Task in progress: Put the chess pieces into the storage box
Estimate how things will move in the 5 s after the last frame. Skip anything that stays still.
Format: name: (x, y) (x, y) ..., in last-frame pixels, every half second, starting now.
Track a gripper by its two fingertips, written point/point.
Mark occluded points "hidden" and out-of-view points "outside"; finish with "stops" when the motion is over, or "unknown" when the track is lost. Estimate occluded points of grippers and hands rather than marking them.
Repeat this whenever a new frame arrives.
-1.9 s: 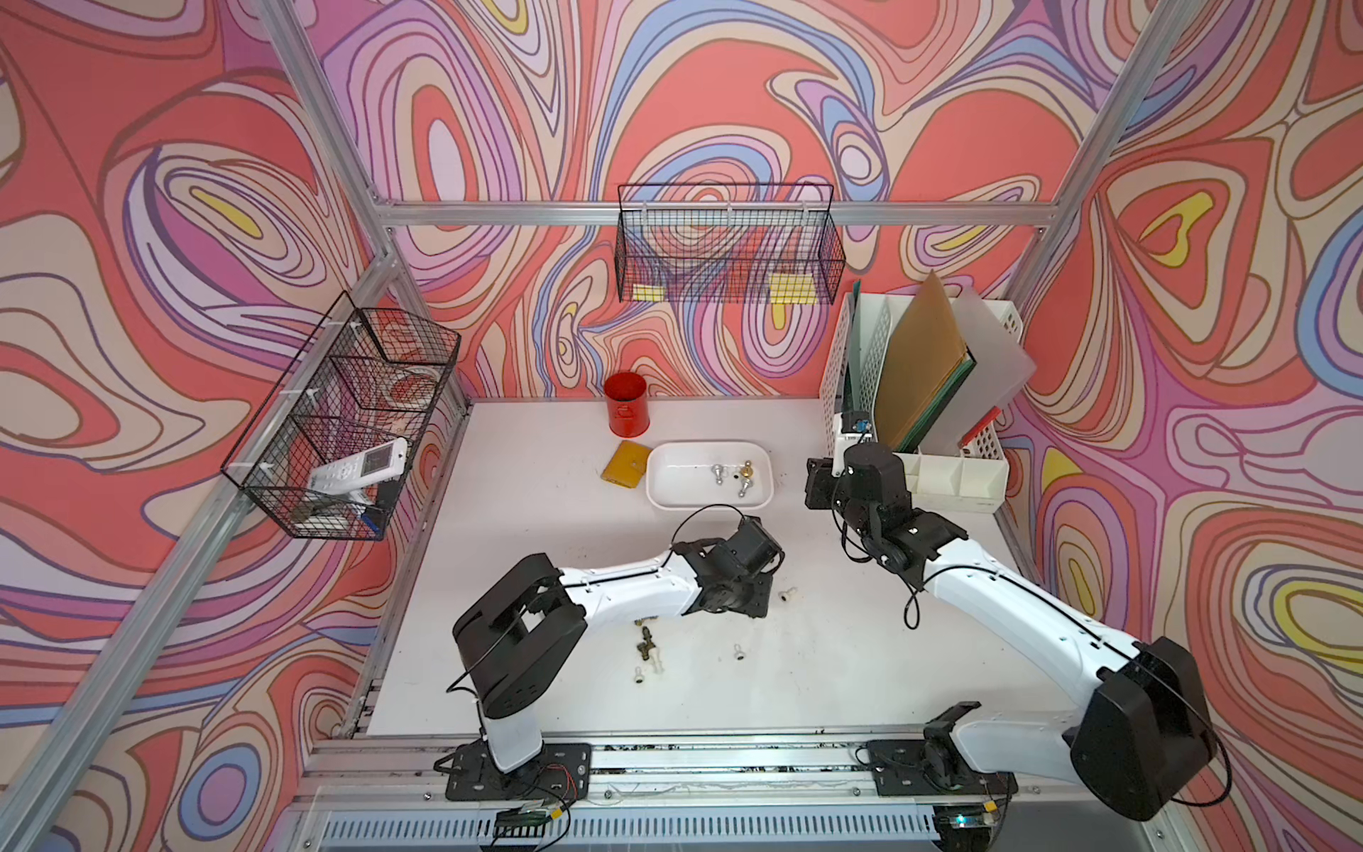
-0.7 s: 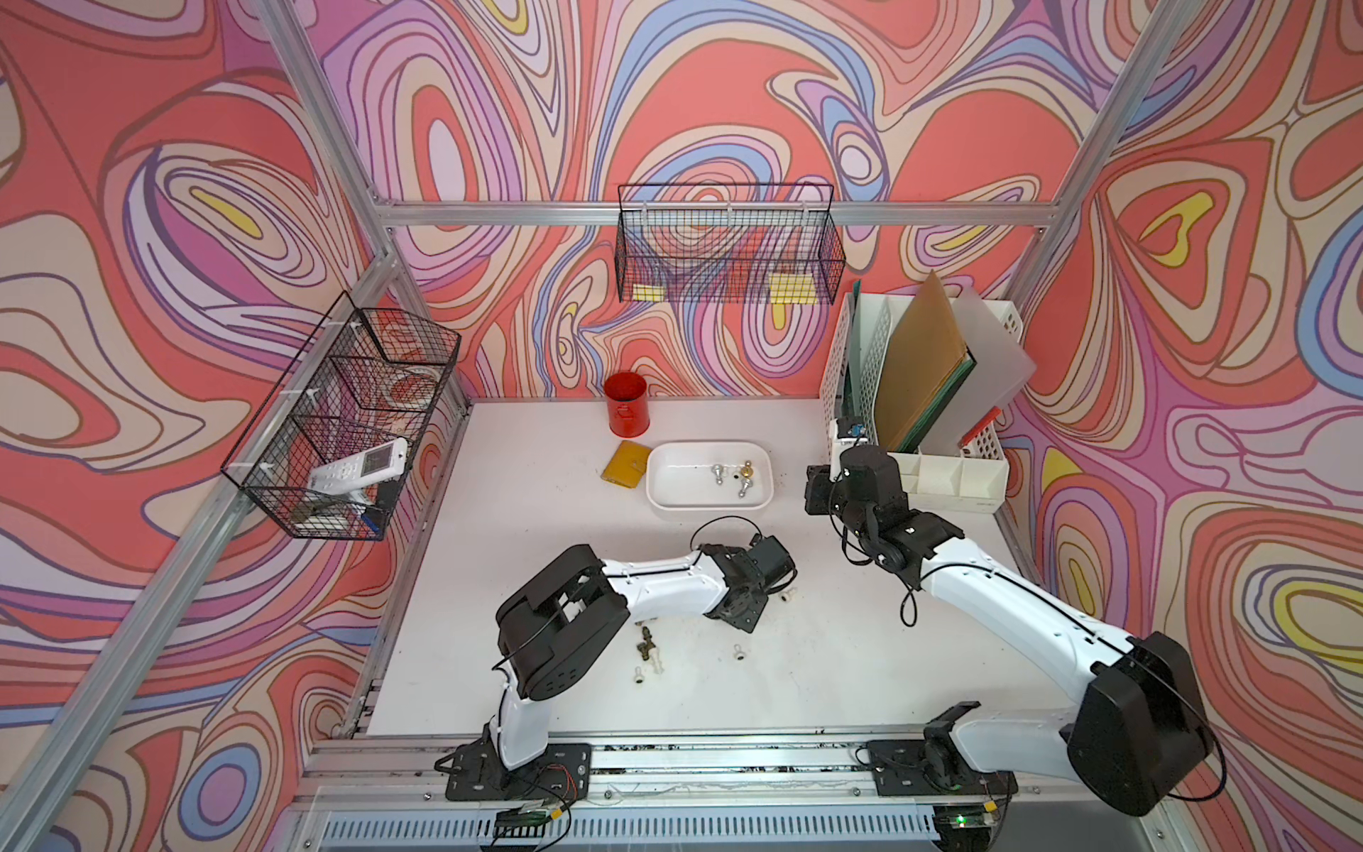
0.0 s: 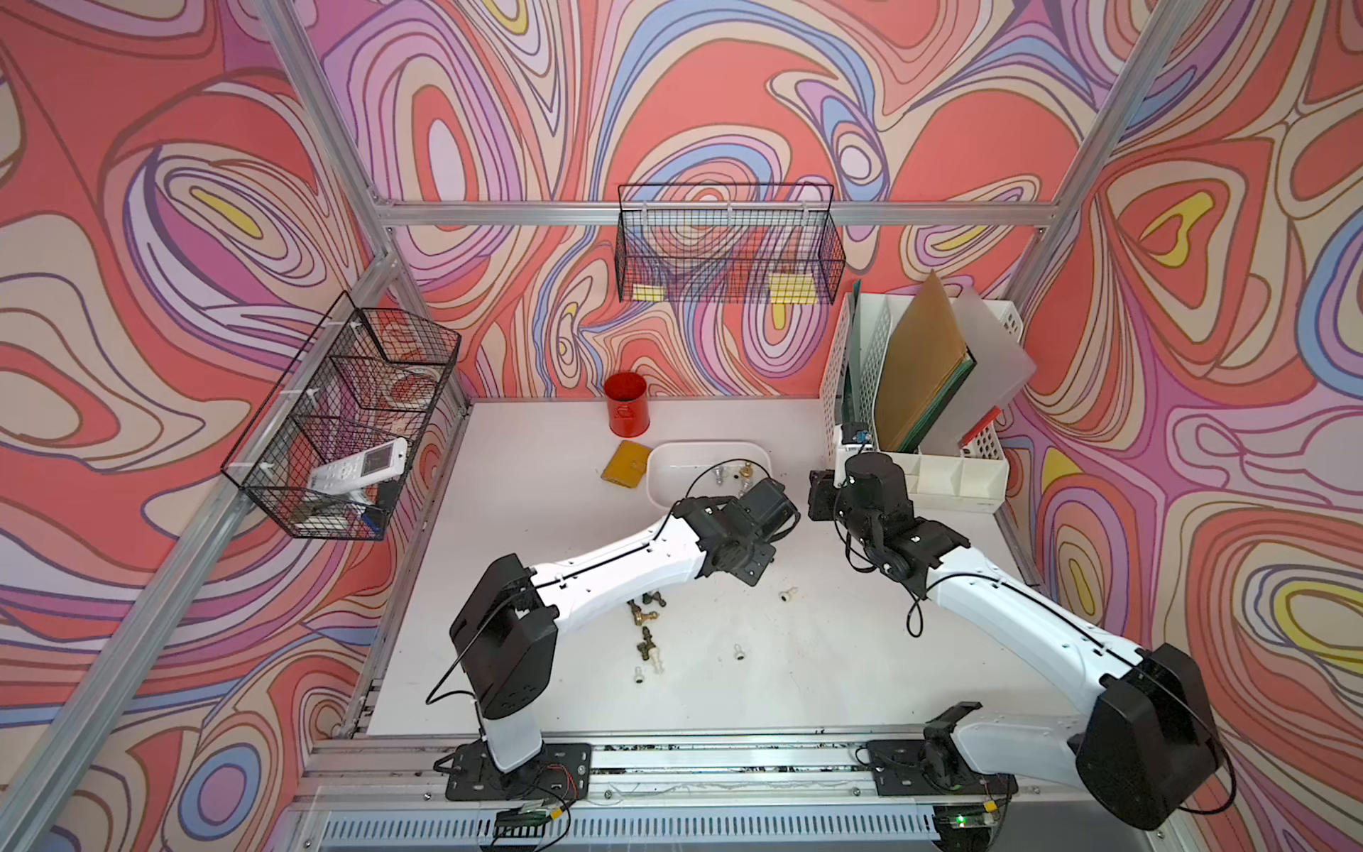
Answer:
robot's left gripper: (739, 549)/(747, 554) (709, 459)/(716, 463) (689, 470)/(701, 476) (687, 463)/(704, 471) (677, 470)/(697, 475) (660, 485)/(681, 492) (661, 484)/(682, 491) (661, 485)/(682, 491) (660, 486)/(681, 492) (657, 485)/(678, 491) (637, 489)/(660, 495)
robot's right gripper: (812, 474)/(825, 474) (808, 474)/(820, 474) (795, 480)/(808, 479) (790, 489)/(804, 488) (779, 548)/(800, 549) (774, 586)/(797, 587) (781, 597)/(806, 597) (790, 606)/(806, 607) (799, 615)/(809, 616) (787, 594)/(796, 594) (736, 488)/(744, 488)

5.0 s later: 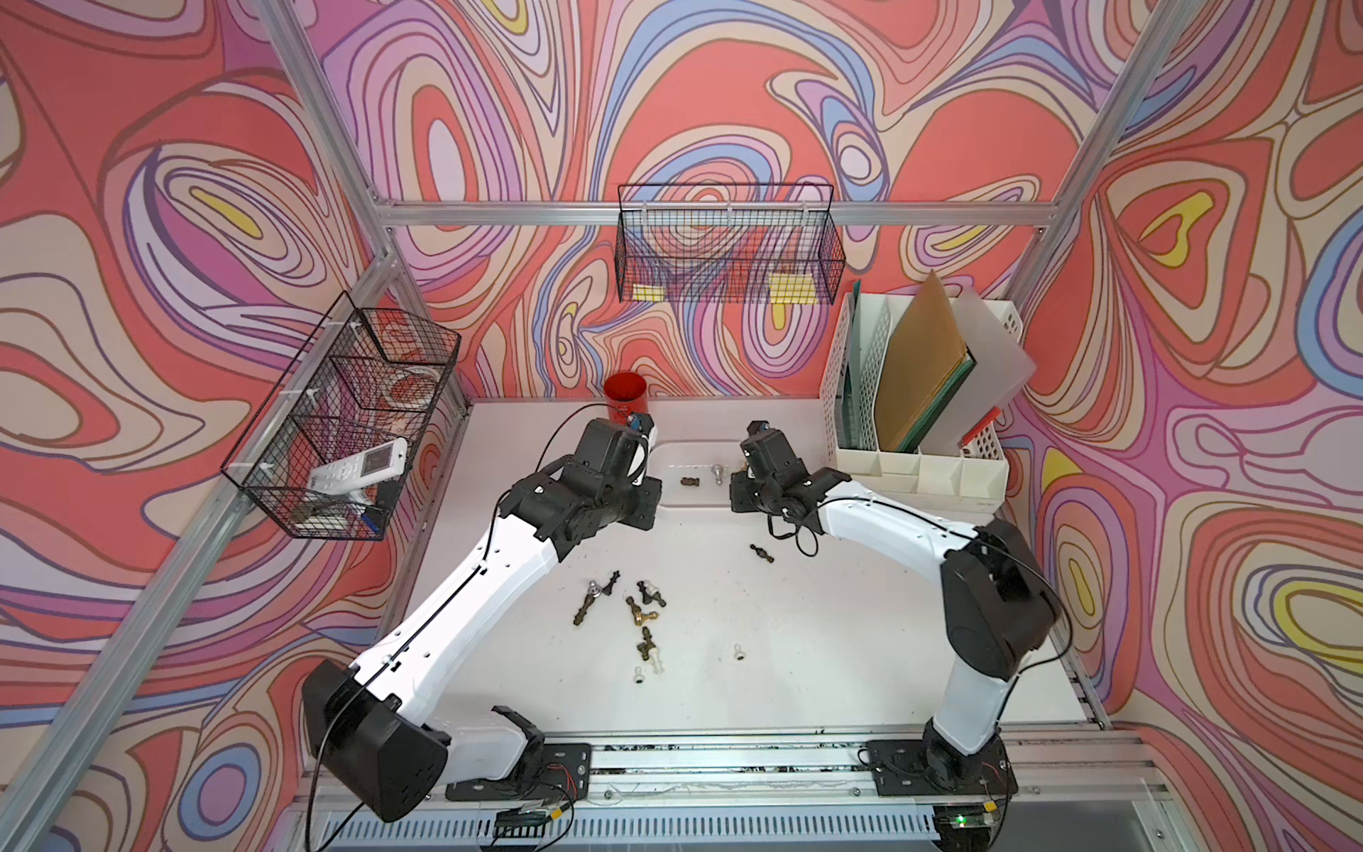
robot's left gripper: (637, 489)/(660, 495) (628, 492)/(651, 498) (628, 493)/(650, 499) (647, 510)/(668, 516) (695, 601)/(714, 610) (727, 649)/(748, 658) (732, 649)/(752, 658) (728, 650)/(743, 658) (721, 651)/(730, 656) (729, 625)/(737, 630) (732, 510)/(739, 513)
robot's right gripper: (736, 488)/(744, 488) (697, 465)/(704, 464) (689, 464)/(701, 462) (702, 432)/(714, 431) (764, 468)/(777, 468) (777, 468)/(790, 469) stops

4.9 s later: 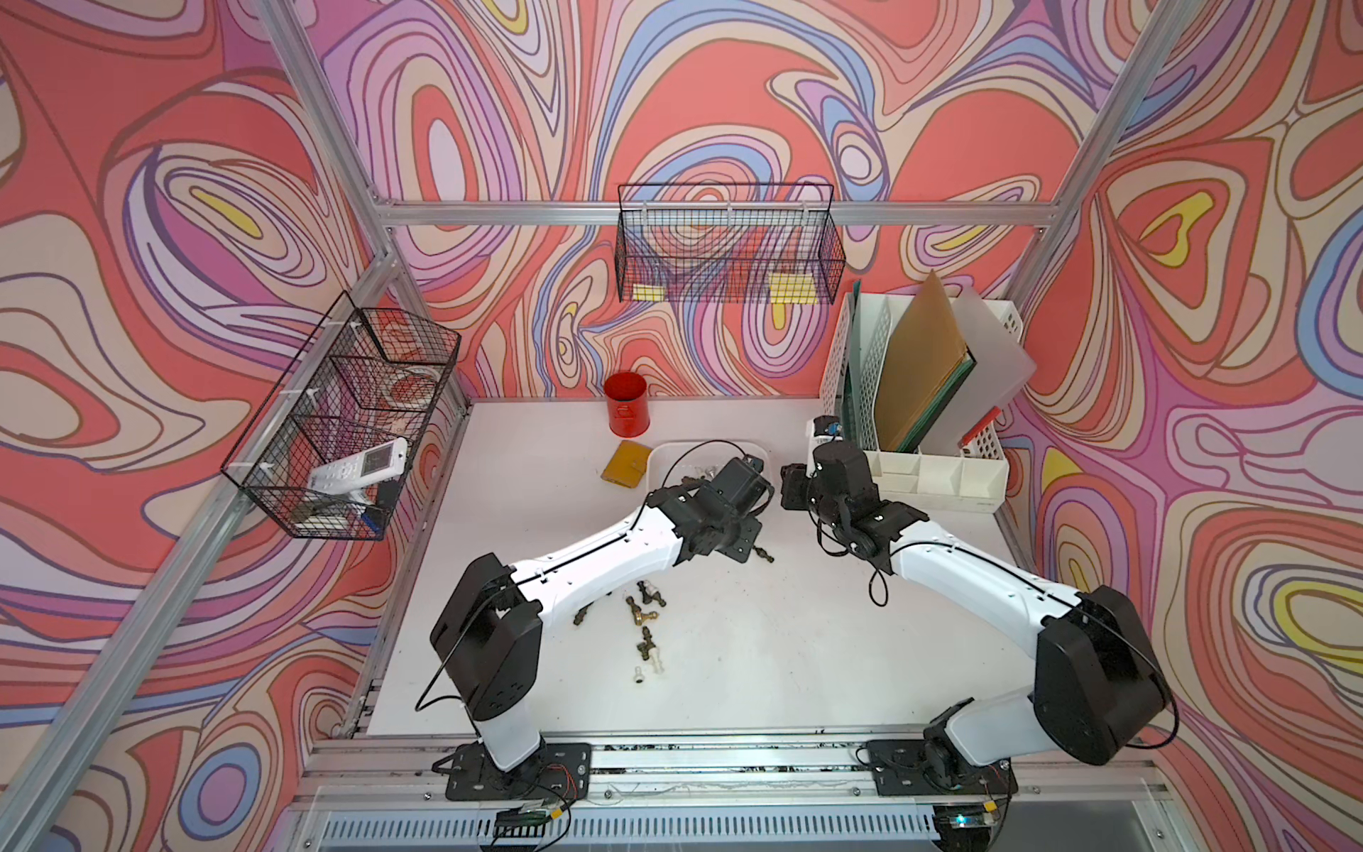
robot's left gripper: (735, 529)/(742, 532) (724, 473)/(730, 474) (720, 473)/(730, 476) (717, 463)/(733, 467) (692, 474)/(709, 476) (650, 543)/(669, 546) (666, 560)/(685, 561) (679, 553)/(698, 552) (713, 553)/(731, 551) (733, 566)/(749, 562) (734, 564)/(749, 559)
robot's right gripper: (783, 470)/(796, 470) (789, 469)/(802, 470) (792, 468)/(804, 469) (782, 477)/(795, 476) (752, 514)/(762, 511) (729, 548)/(741, 544) (756, 541)/(767, 537) (758, 553)/(767, 551) (754, 565)/(759, 564) (747, 569)/(752, 567) (744, 571)/(748, 569)

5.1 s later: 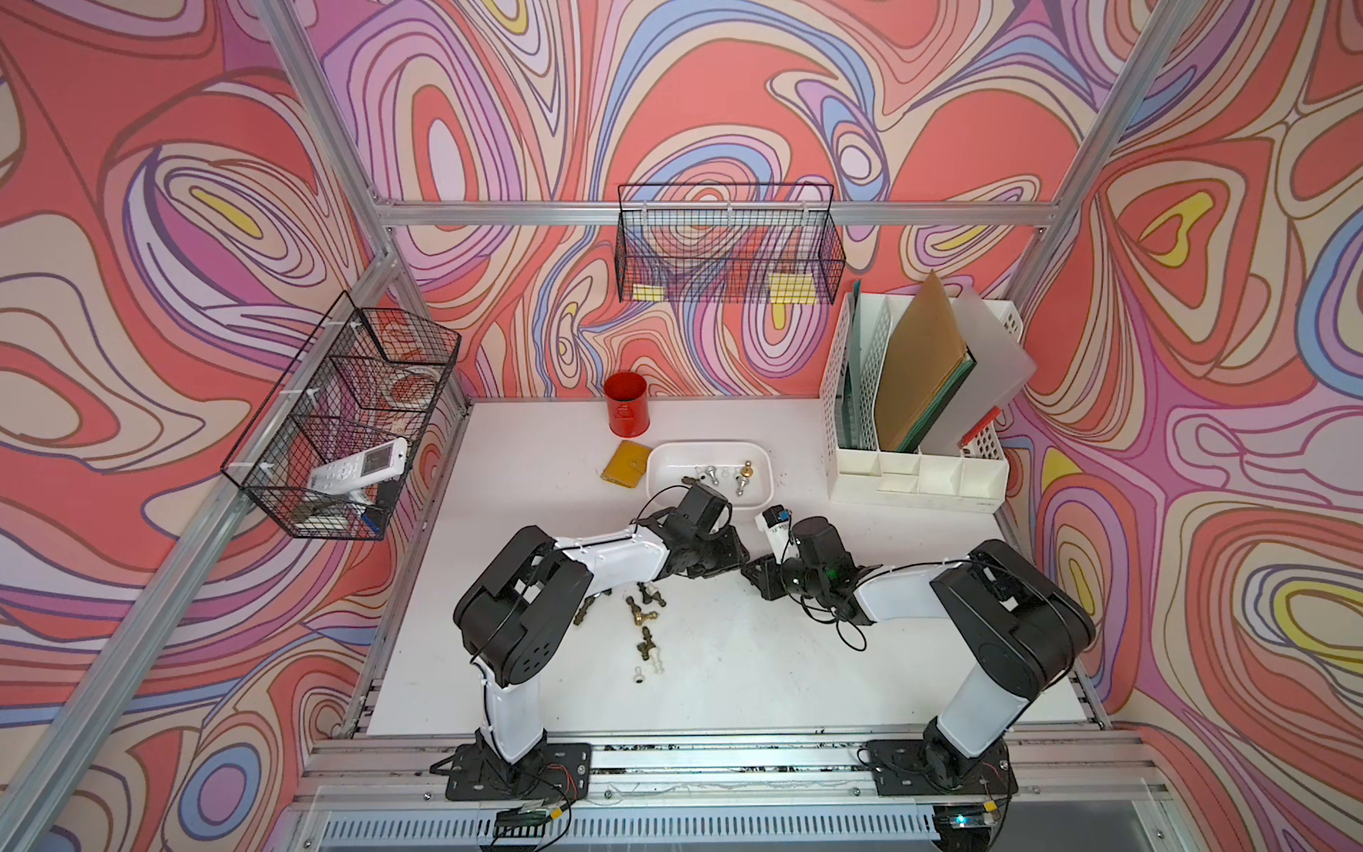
robot's left gripper: (735, 562)/(749, 558) (740, 563)/(752, 559) (742, 564)/(750, 561) (743, 563)/(746, 562) (738, 559)/(741, 558) (733, 548)/(736, 547) (722, 458)/(725, 457) (691, 465)/(695, 465) (684, 463)/(696, 462) (675, 451)/(689, 450) (664, 464)/(680, 463)

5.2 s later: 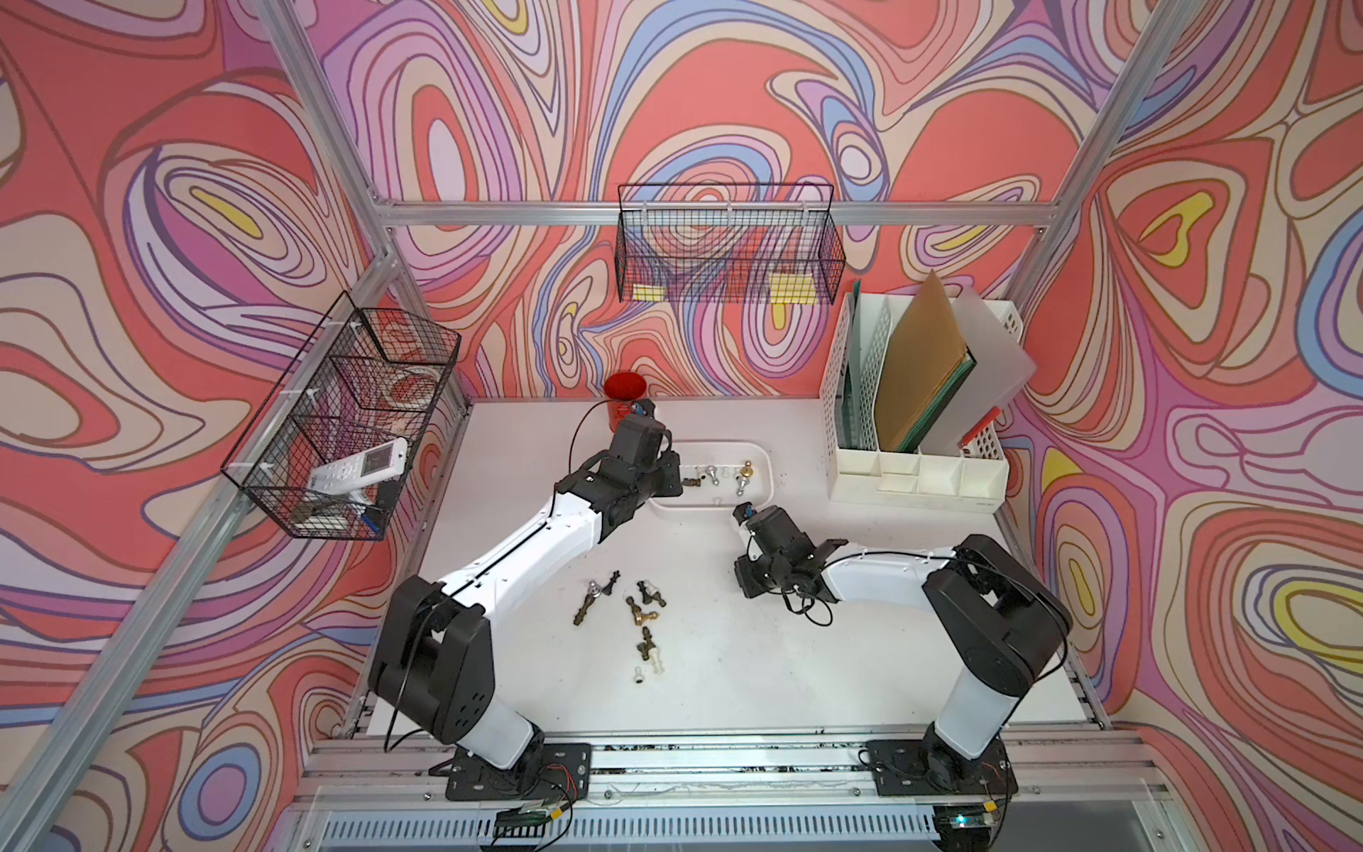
tall dark chess piece: (584, 609) (584, 609) (584, 609) (584, 609) (584, 609) (584, 609) (584, 609) (584, 609) (584, 609) (596, 584) (600, 590)
robot's left gripper: (661, 466)/(677, 465) (641, 473)/(659, 473) (628, 487)/(646, 487) (622, 488)/(641, 488) (621, 490)/(640, 490) (617, 569)/(637, 569) (596, 572)/(614, 571) (583, 579)/(598, 578) (592, 582)/(598, 581) (595, 557)/(602, 556) (619, 583)/(625, 581)
robot's right gripper: (737, 573)/(745, 570) (742, 576)/(746, 574) (716, 515)/(721, 514) (699, 472)/(702, 472) (689, 468)/(693, 467) (708, 464)/(714, 463) (716, 484)/(722, 483) stops

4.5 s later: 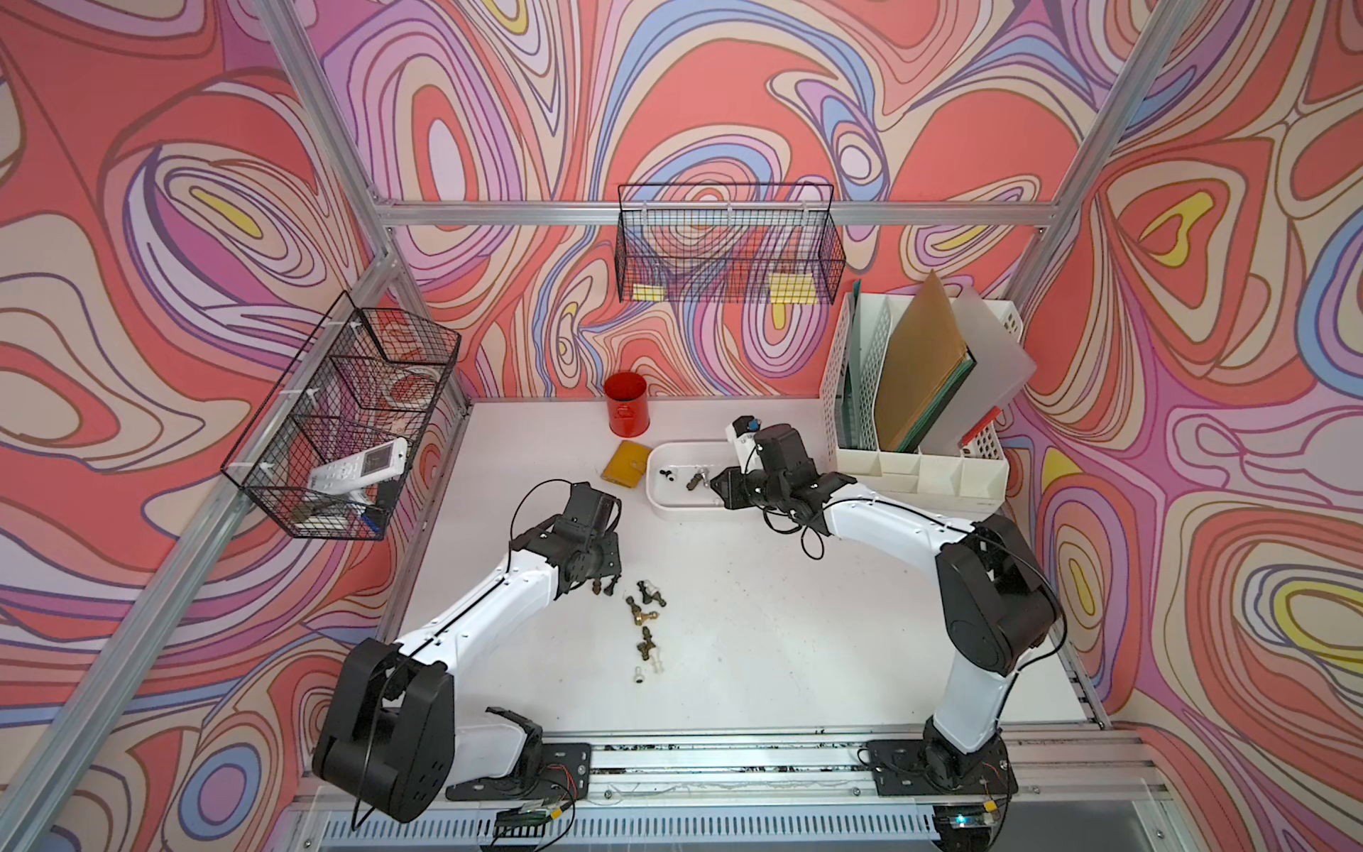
silver chess piece: hidden hidden (647, 549) (658, 496) hidden (674, 484) hidden hidden (673, 486) stops
robot's left gripper: (595, 557)/(602, 556) (619, 583)/(625, 581) (637, 551)/(642, 549) (667, 461)/(672, 459) (681, 456)/(686, 456) (677, 456)/(690, 456) (623, 452)/(639, 452) (529, 533)/(549, 531) (509, 545)/(529, 542) stops
robot's right gripper: (711, 483)/(717, 483) (710, 483)/(716, 482) (711, 484)/(717, 483) (726, 475)/(732, 474) (734, 475)/(740, 474) (731, 476)/(737, 475) (649, 530)/(656, 523) (601, 568)/(607, 558) (592, 577)/(598, 564) (600, 589)/(605, 577) (589, 600)/(593, 587)

